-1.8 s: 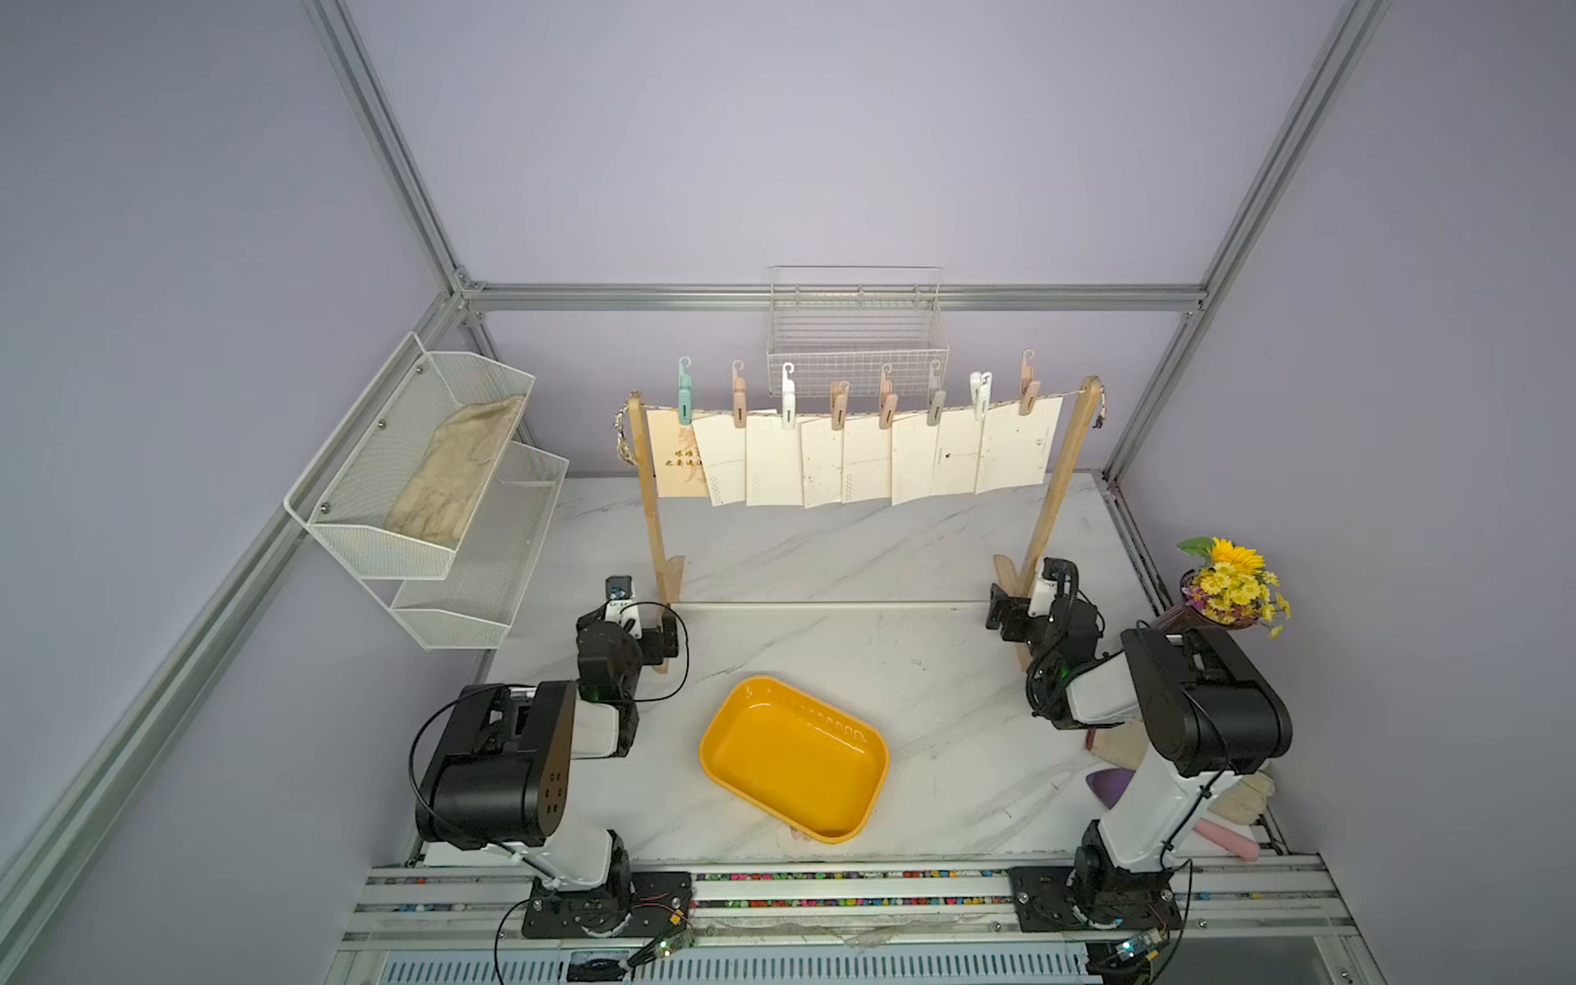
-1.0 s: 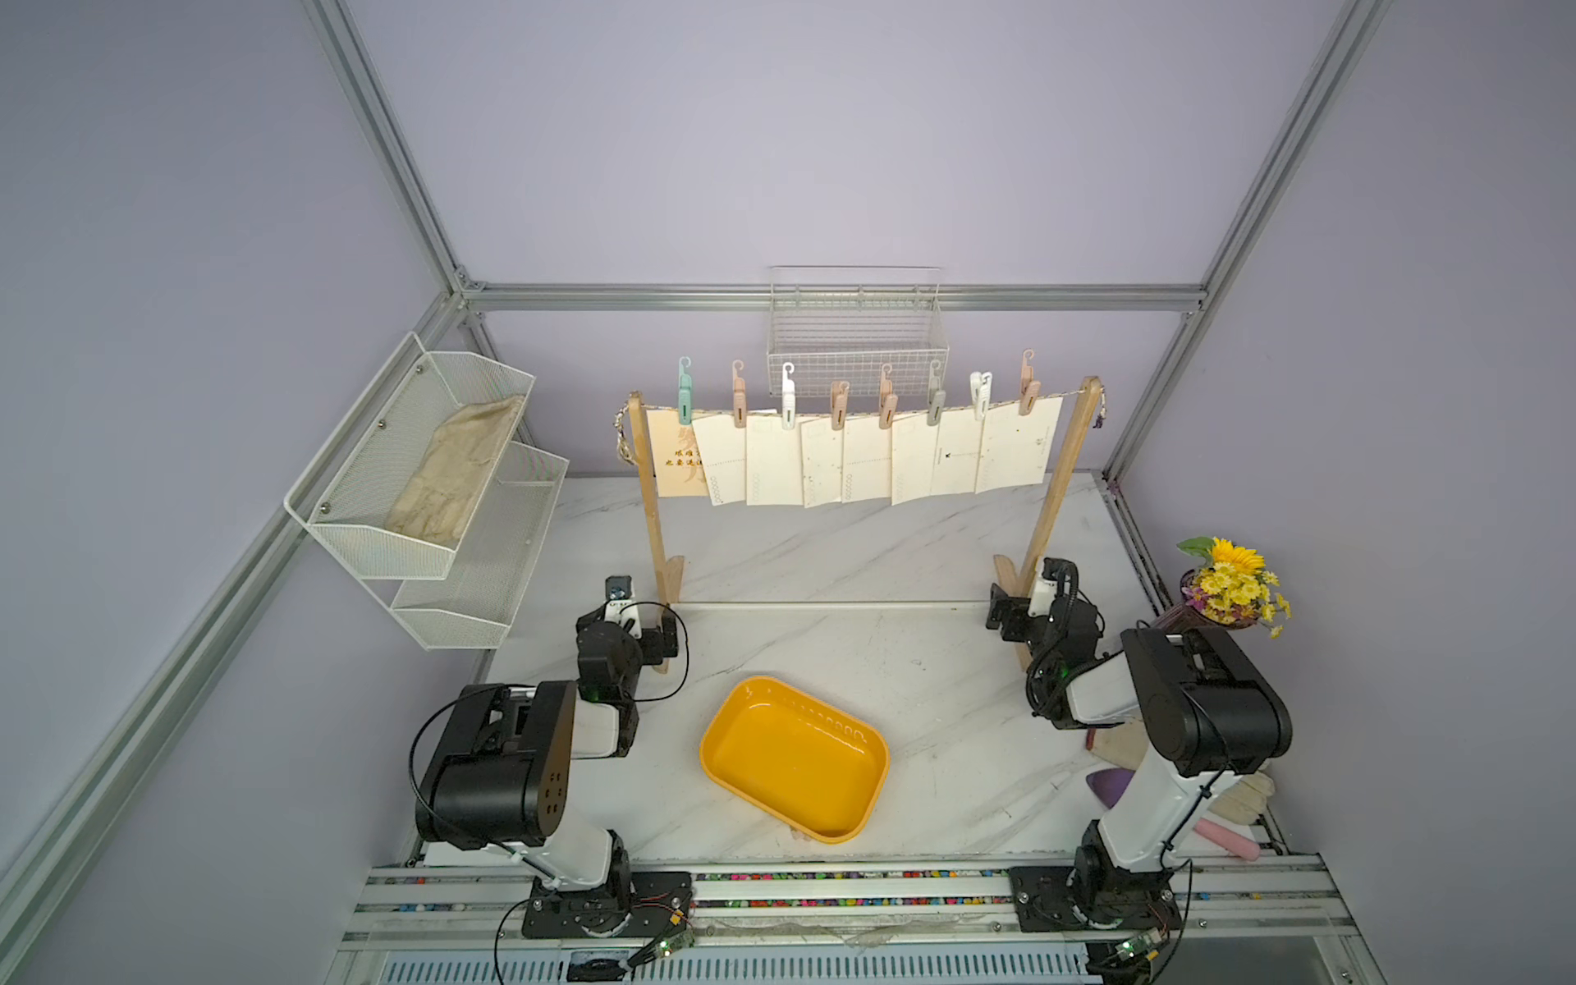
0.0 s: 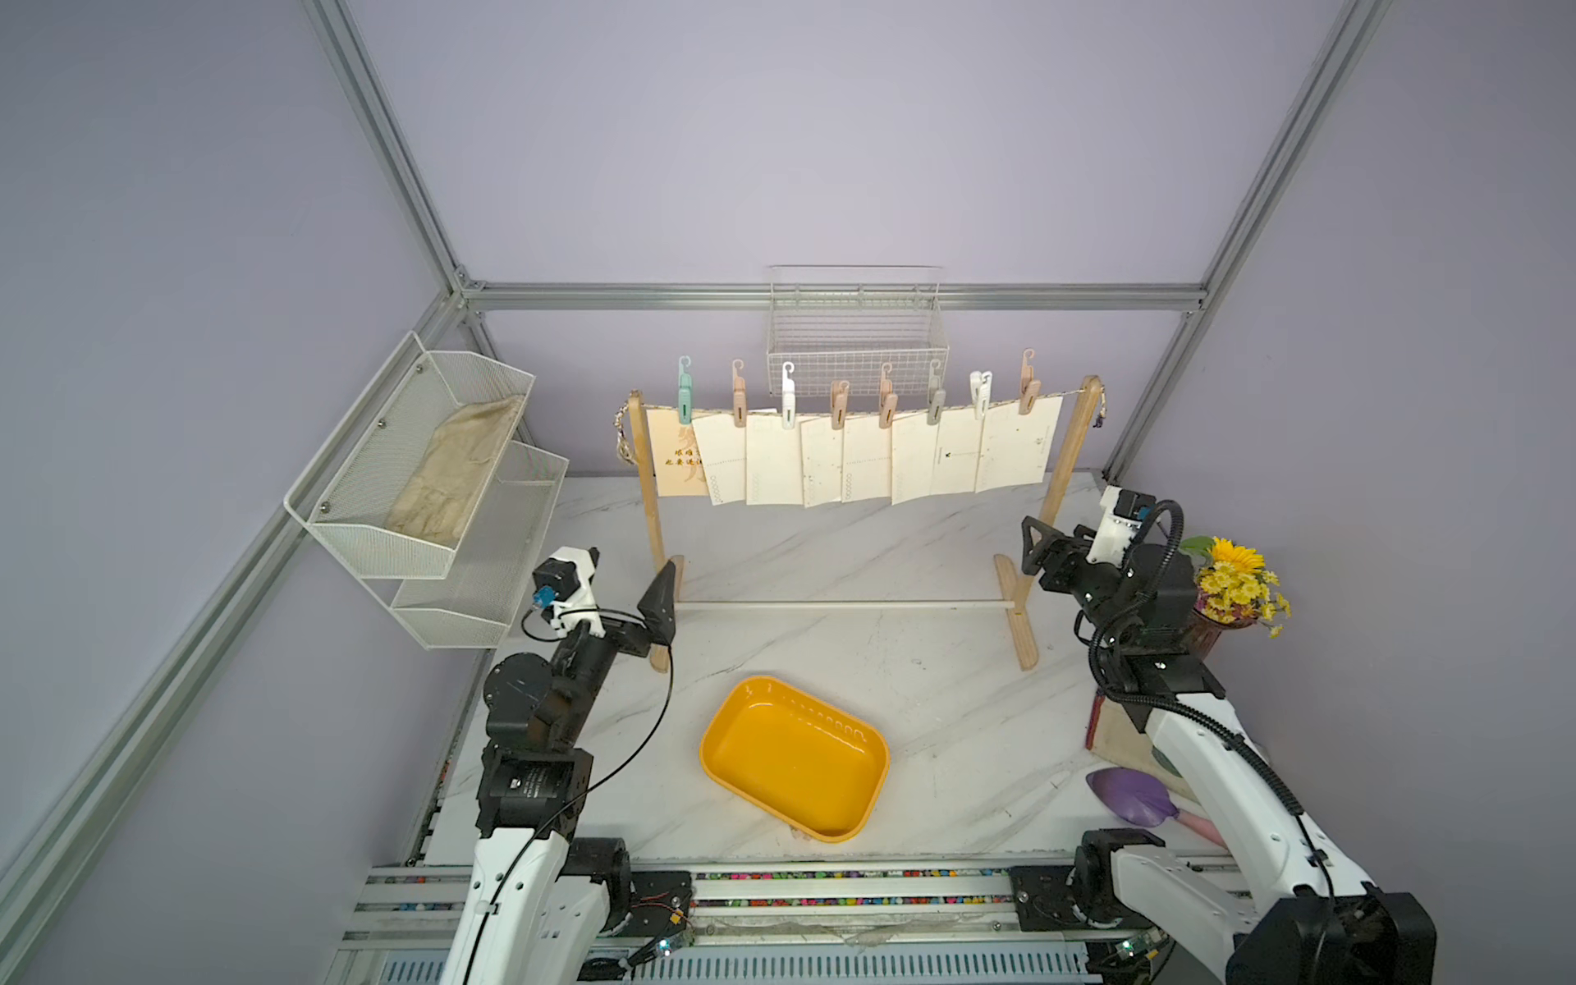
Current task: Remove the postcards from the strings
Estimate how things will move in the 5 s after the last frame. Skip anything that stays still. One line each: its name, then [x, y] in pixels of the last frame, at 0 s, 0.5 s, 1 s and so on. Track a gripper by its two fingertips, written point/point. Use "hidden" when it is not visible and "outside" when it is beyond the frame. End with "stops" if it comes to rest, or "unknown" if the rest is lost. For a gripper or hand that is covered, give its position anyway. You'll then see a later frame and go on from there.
wooden clothesline rack: [862, 512] [862, 512] [854, 522] [846, 532] [836, 543] [839, 553] [867, 556] stops
cream postcard: [1017, 446] [1017, 446] [1010, 455] [1003, 465] [995, 477] [999, 494] [1018, 506] stops
cream postcard: [970, 451] [970, 451] [963, 459] [956, 466] [947, 475] [948, 494] [962, 500] stops
pink clothespin: [1029, 387] [1029, 387] [1023, 395] [1017, 402] [1008, 414] [1014, 435] [1031, 445] stops
white clothespin: [980, 392] [980, 392] [973, 399] [966, 406] [959, 419] [960, 437] [976, 443] stops
robot's left gripper: [603, 552]/[675, 567] [704, 560]/[756, 618] [727, 572]/[773, 637] [738, 578]/[782, 648] [750, 588]/[789, 663] [778, 579]/[810, 662] [830, 569]/[854, 657] [878, 556]/[895, 644] [909, 565]/[926, 644] [937, 530]/[958, 604] [963, 516]/[986, 577]
robot's right gripper: [1028, 522]/[1077, 530] [1026, 531]/[1063, 533] [1027, 517]/[1046, 517] [1032, 531]/[1043, 530] [1027, 560]/[1038, 560] [1030, 583]/[1041, 584] [1046, 603]/[1066, 608] [997, 617]/[1041, 613] [930, 552]/[950, 526] [978, 406]/[1024, 378] [1029, 418]/[1085, 402]

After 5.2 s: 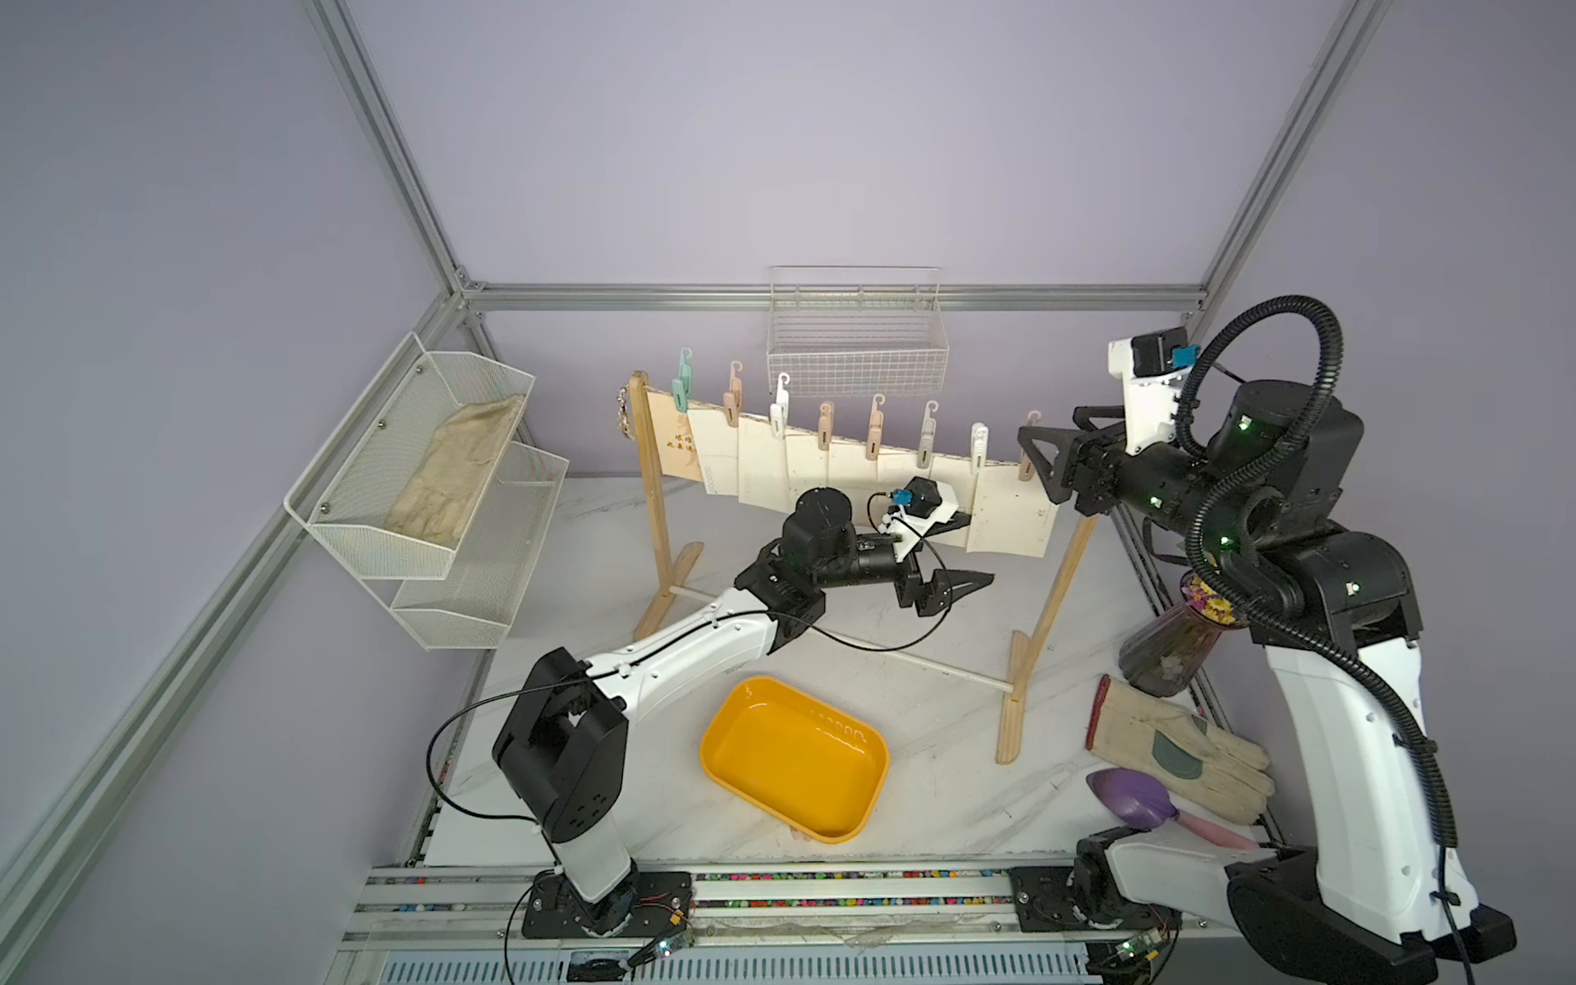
robot's left gripper: [972, 522]/[992, 578] [981, 527]/[997, 572] [989, 536]/[995, 557] [992, 539]/[995, 547] [982, 518]/[983, 521] [975, 512]/[977, 519] [977, 499]/[986, 524] [980, 494]/[993, 521] [975, 484]/[991, 515] [980, 495]/[991, 519] [985, 504]/[989, 515]
robot's right gripper: [1021, 434]/[1074, 416] [1015, 450]/[1070, 432] [1005, 444]/[1055, 421] [1006, 431]/[1054, 409] [1000, 462]/[1037, 435] [992, 464]/[1028, 435] [996, 463]/[1032, 434] [1001, 464]/[1035, 437] [1020, 458]/[1058, 426] [1006, 469]/[1036, 432] [996, 471]/[1018, 442]

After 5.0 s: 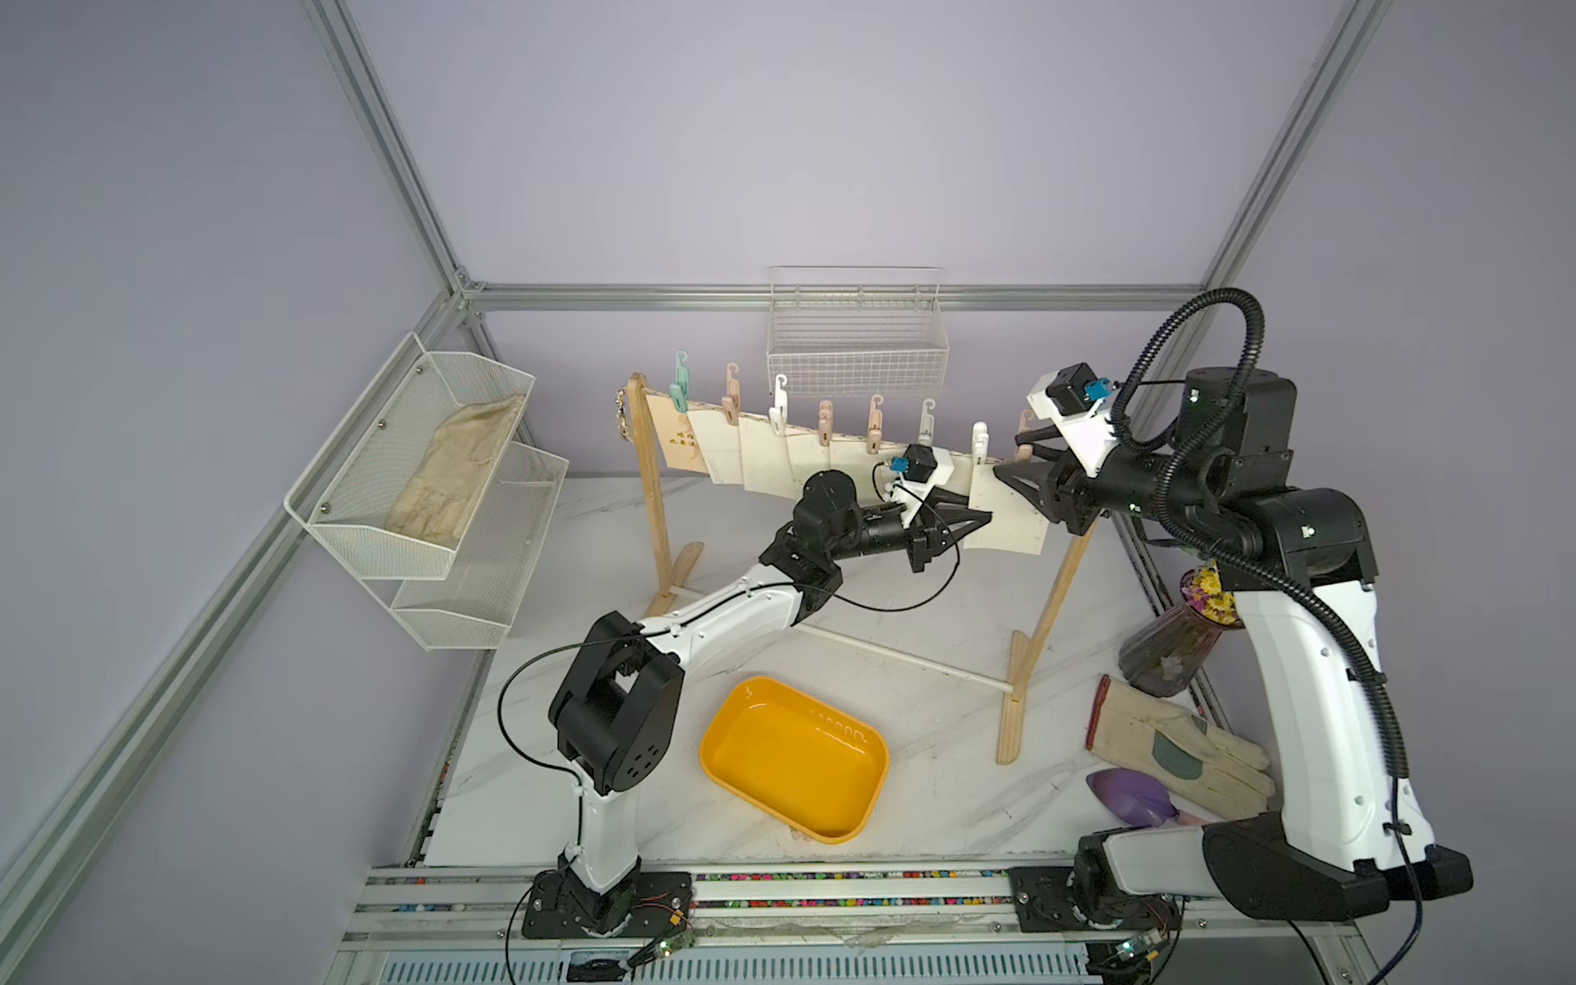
cream postcard: [1007, 505] [1007, 500] [1009, 508] [1008, 515] [1004, 539] [1004, 560] [989, 577] [969, 589] [953, 600] [914, 623] [960, 763]
robot's left gripper: [985, 504]/[989, 515] [988, 505]/[989, 506] [989, 507]/[989, 509] [986, 513]/[986, 515] [977, 542]/[978, 544] [984, 559]/[984, 561] [961, 579]/[962, 582] [944, 590]/[945, 592] [927, 599]/[928, 601] [885, 629]/[886, 631] [941, 755]/[942, 757]
robot's right gripper: [996, 471]/[1018, 442] [1002, 465]/[1014, 448] [1007, 456]/[1011, 449] [1022, 448]/[1027, 442] [1035, 421]/[1041, 415] [1025, 434]/[1030, 428] [1017, 453]/[1025, 444] [1004, 466]/[1036, 433] [1012, 443]/[1051, 406] [1047, 503]/[1080, 456] [1054, 545]/[1082, 488]

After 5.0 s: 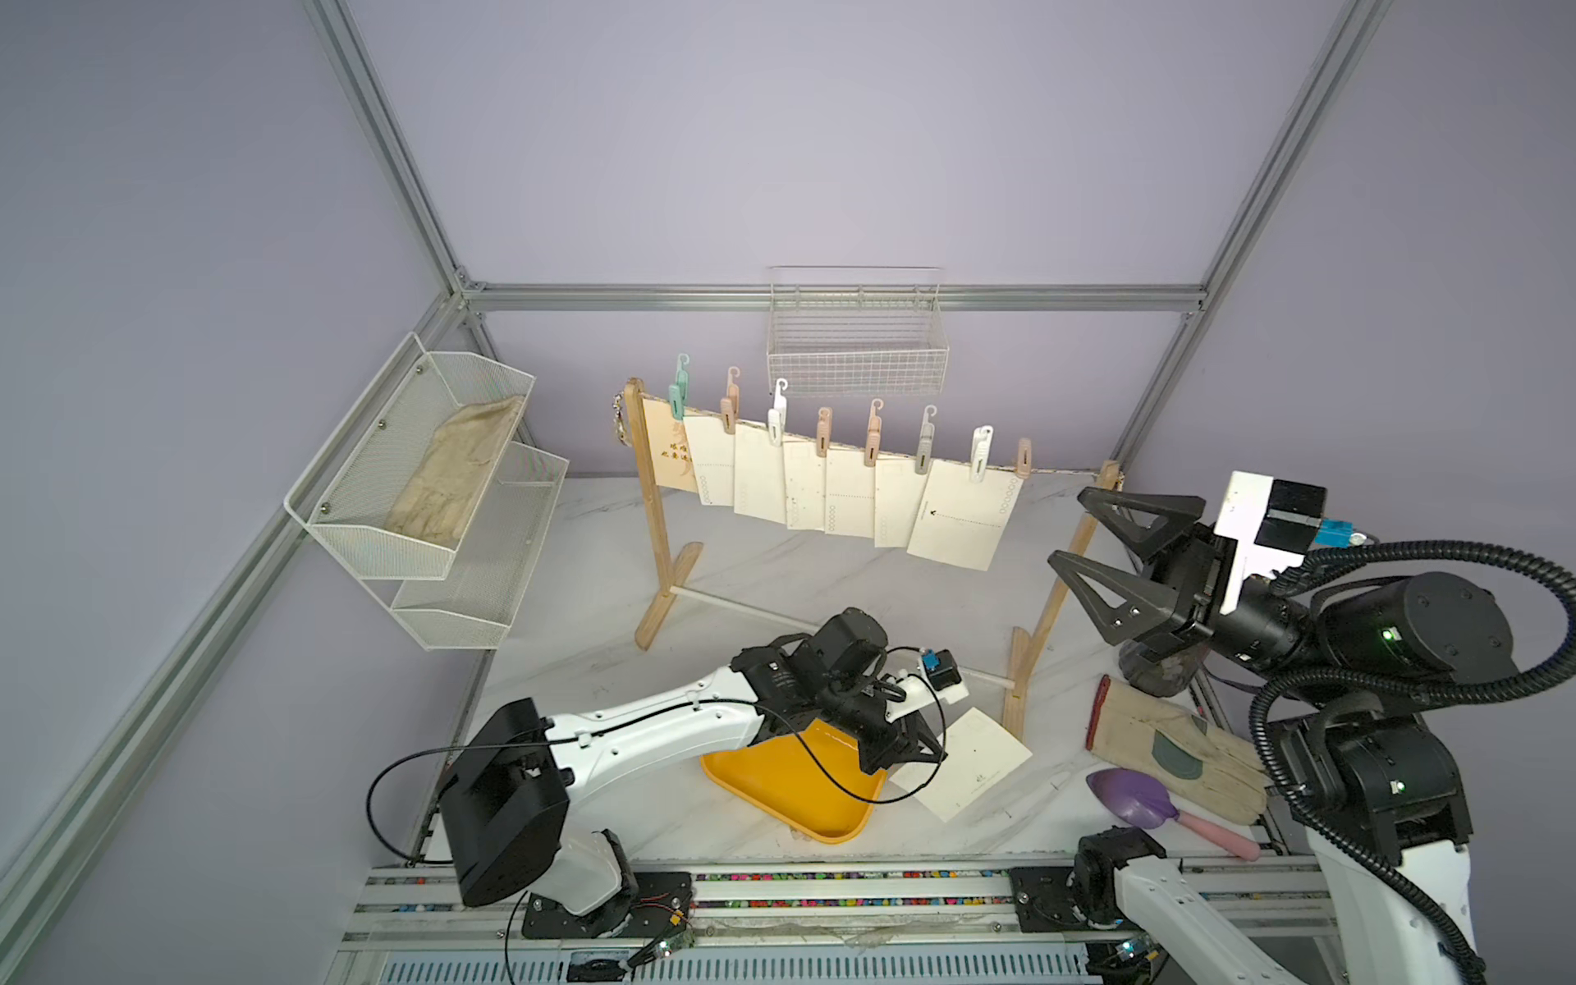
robot's left gripper: [941, 755]/[942, 757] [955, 760]/[956, 761] [956, 755]/[957, 757] [938, 745]/[943, 751] [919, 702]/[931, 717] [870, 583]/[899, 635] [893, 536]/[917, 577] [918, 529]/[935, 564] [914, 523]/[932, 554] [917, 521]/[932, 546] [931, 542]/[932, 544]
robot's right gripper: [1054, 545]/[1082, 488] [1081, 509]/[1125, 462] [1083, 505]/[1130, 459] [1085, 504]/[1134, 458] [1081, 506]/[1131, 459] [1037, 487]/[1079, 447] [1045, 476]/[1086, 428] [1045, 468]/[1087, 420] [1040, 459]/[1083, 410] [1032, 458]/[1073, 409] [1020, 388]/[1065, 364]

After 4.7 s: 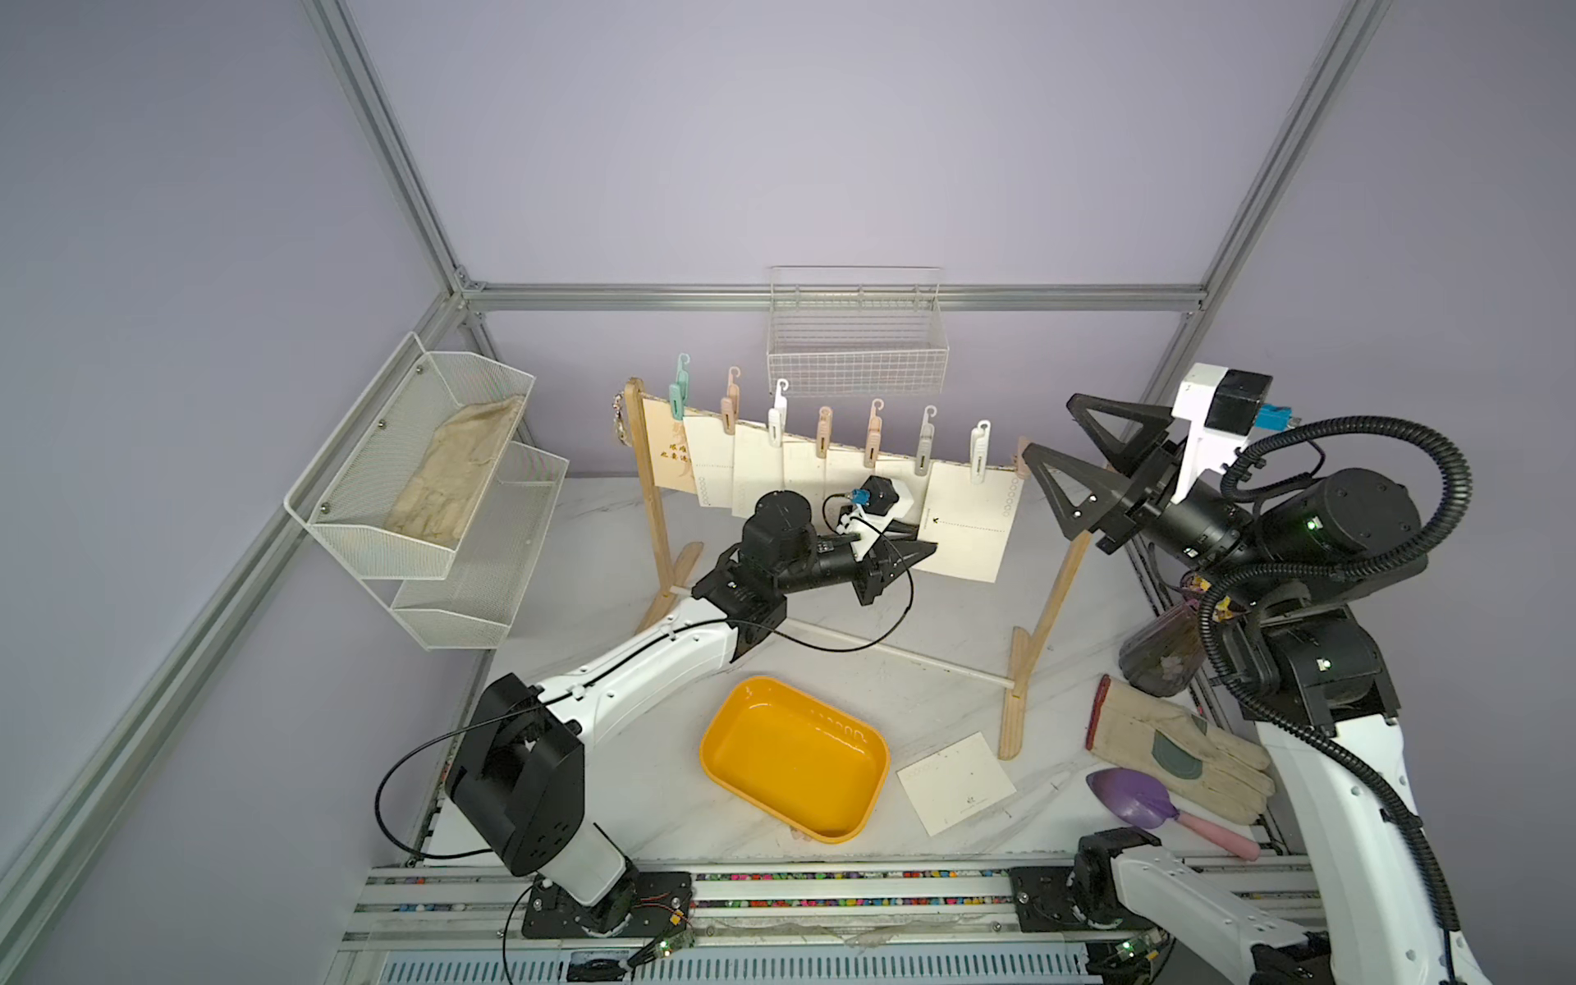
cream postcard: [968, 522] [962, 510] stops
robot's left gripper: [927, 534]/[934, 548] [932, 538]/[933, 540] [929, 528]/[930, 530] [926, 527]/[926, 529] [920, 517]/[921, 519] [918, 513]/[918, 515] [916, 513]/[917, 515] [916, 513]/[916, 514] [915, 506]/[916, 508] [896, 480]/[917, 510] [897, 482]/[916, 514]
robot's right gripper: [1030, 443]/[1073, 398] [999, 396]/[1040, 375] [968, 440]/[1004, 403] [955, 449]/[982, 416] [958, 448]/[969, 430] [958, 447]/[968, 431] [950, 454]/[960, 433] [951, 450]/[957, 434] [966, 443]/[984, 415] [1037, 372]/[1065, 359] [1012, 430]/[1034, 419]

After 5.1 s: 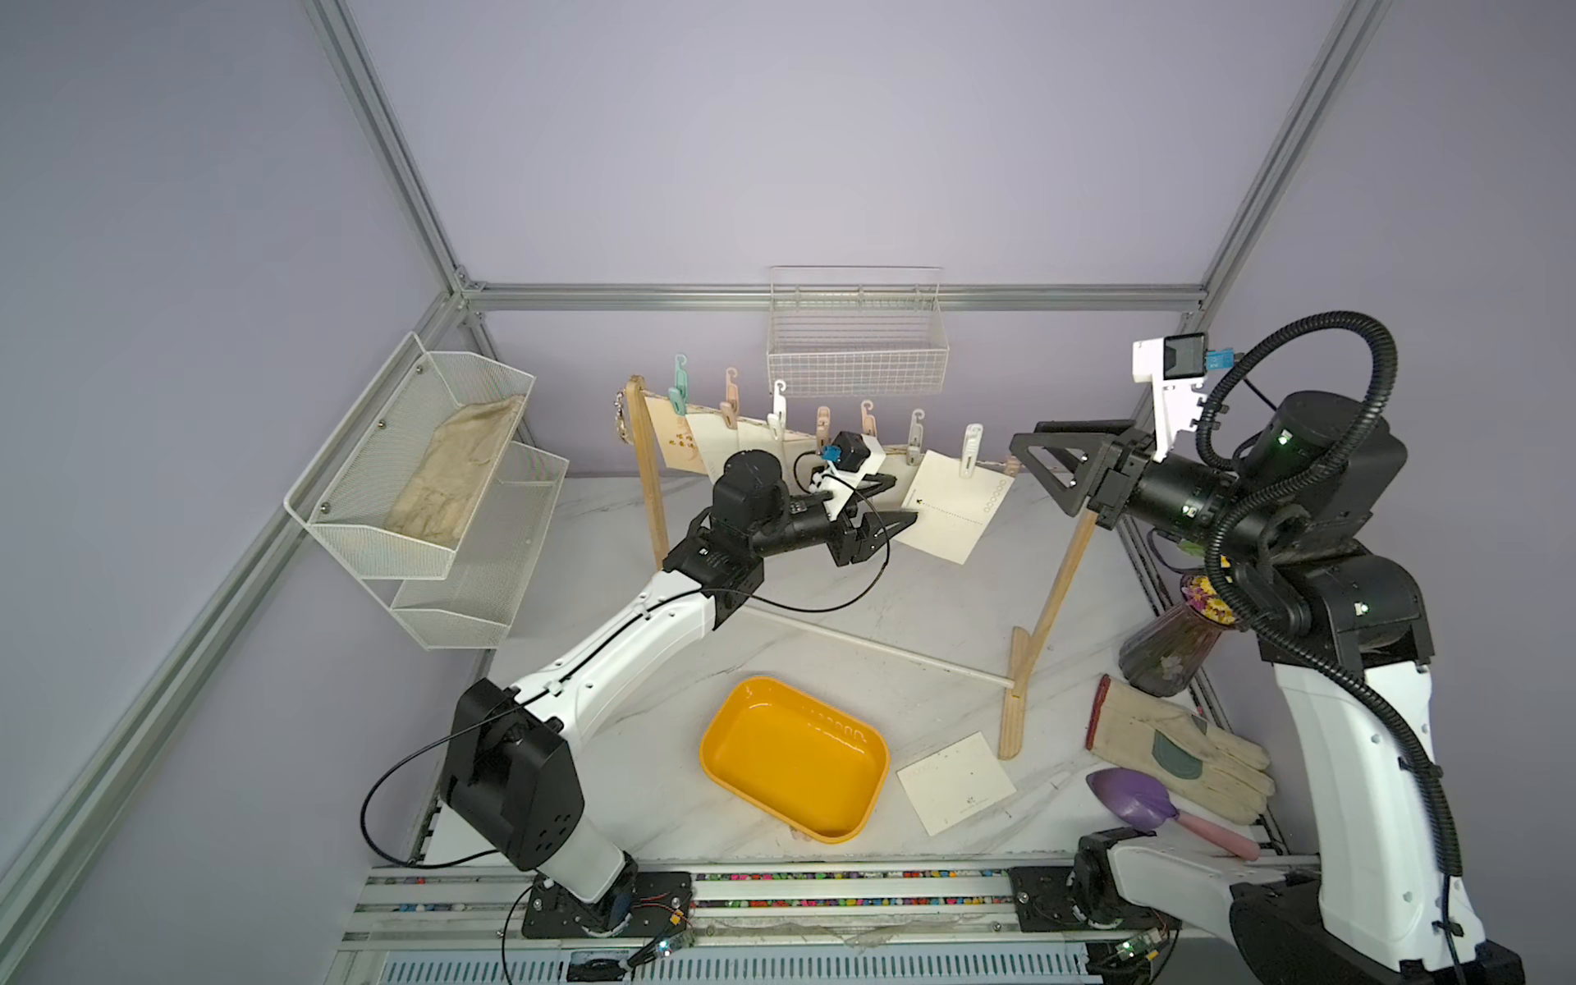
cream postcard: [950, 505] [948, 510] [948, 510] [948, 508] [948, 507] [950, 504] [949, 501] [947, 498] [940, 509] [916, 547] [703, 508]
white clothespin: [970, 448] [970, 448] [968, 451] [969, 449] [970, 448] [970, 450] [970, 451] [975, 445] [991, 435] [1017, 426] [885, 599]
robot's left gripper: [894, 482]/[914, 517] [879, 471]/[900, 517] [884, 490]/[902, 535] [890, 502]/[907, 546] [897, 510]/[912, 549] [904, 522]/[910, 536] [911, 521]/[912, 523] [912, 524]/[913, 525] [911, 529]/[912, 531] [878, 582]/[878, 584] [700, 562]/[702, 563]
robot's right gripper: [1014, 442]/[1036, 432] [1030, 465]/[1053, 456] [974, 431]/[1002, 401] [951, 443]/[977, 406] [939, 458]/[961, 423] [938, 461]/[951, 434] [947, 456]/[955, 438] [948, 448]/[955, 432] [970, 415]/[980, 398] [1002, 406]/[1013, 388] [852, 564]/[856, 549]

